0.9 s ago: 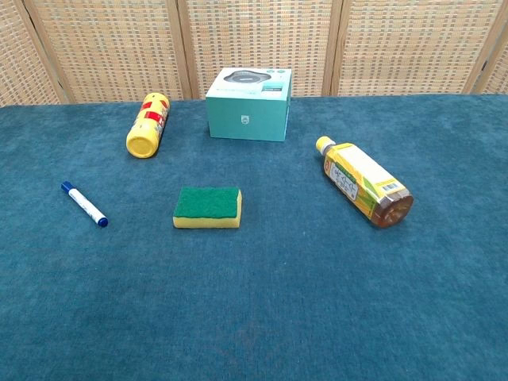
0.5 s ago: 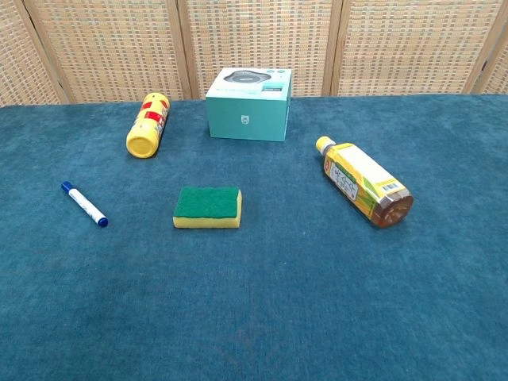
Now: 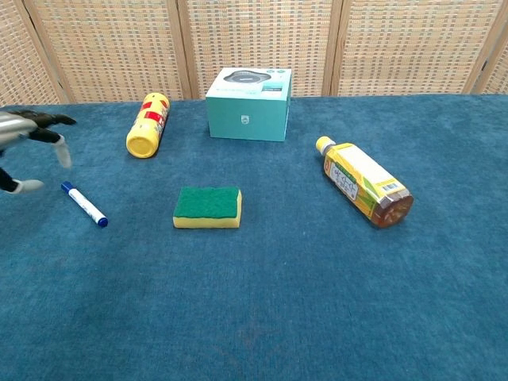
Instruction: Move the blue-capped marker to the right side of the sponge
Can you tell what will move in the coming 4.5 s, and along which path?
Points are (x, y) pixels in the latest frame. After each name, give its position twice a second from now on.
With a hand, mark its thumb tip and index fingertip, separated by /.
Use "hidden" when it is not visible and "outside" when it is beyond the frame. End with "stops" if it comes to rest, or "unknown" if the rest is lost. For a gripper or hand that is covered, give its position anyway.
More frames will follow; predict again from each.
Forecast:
blue-capped white marker: (85, 204) (85, 204) (85, 204) (85, 202) (135, 188) (225, 185) (285, 195) (276, 208) stops
five-fingered robot hand: (42, 184)/(67, 166) (72, 205)/(94, 191) (80, 210)/(93, 200) (83, 208)/(92, 199) (132, 192)/(142, 185) (221, 187)/(231, 180) (279, 195)/(289, 190) (271, 209)/(280, 204) (270, 210)/(292, 203) (254, 178)/(300, 150)

